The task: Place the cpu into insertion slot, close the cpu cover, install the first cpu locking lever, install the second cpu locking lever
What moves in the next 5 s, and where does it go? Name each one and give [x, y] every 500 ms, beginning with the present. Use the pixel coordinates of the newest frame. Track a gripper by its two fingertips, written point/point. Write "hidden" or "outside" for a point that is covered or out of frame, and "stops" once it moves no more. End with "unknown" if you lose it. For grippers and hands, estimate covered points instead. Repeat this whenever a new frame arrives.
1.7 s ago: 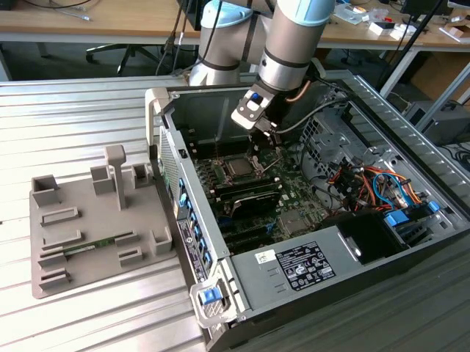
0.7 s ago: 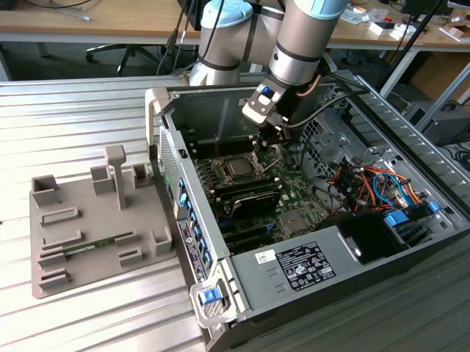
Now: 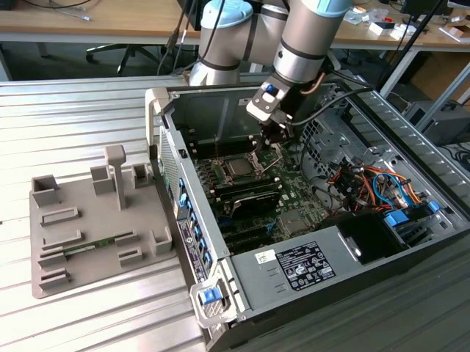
metal CPU socket cover: [267, 155] [267, 155] [267, 155] [267, 155] [267, 155] [267, 155] [267, 155] [263, 155] [260, 154] [256, 154] [252, 155]
gripper: [264, 148]/[264, 148] [267, 147]/[267, 147] [269, 146]/[269, 146] [274, 146]/[274, 145] [277, 142]/[276, 142] [283, 141]/[283, 141] [289, 140]/[289, 140] [288, 144]/[287, 143] [279, 145]/[279, 145] [270, 146]/[270, 146] [260, 147]/[260, 147]

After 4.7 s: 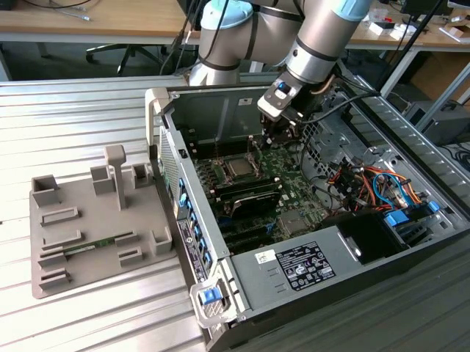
metal CPU socket cover: [255, 153] [250, 157] [246, 160] [243, 163] stops
gripper: [267, 146]/[267, 146] [256, 148]/[256, 148] [251, 152]/[251, 152] [240, 157]/[240, 157] [235, 163]/[235, 163] [233, 167]/[233, 167] [234, 165]/[234, 165] [239, 162]/[239, 162] [244, 154]/[244, 154] [245, 151]/[245, 151] [252, 150]/[252, 150]

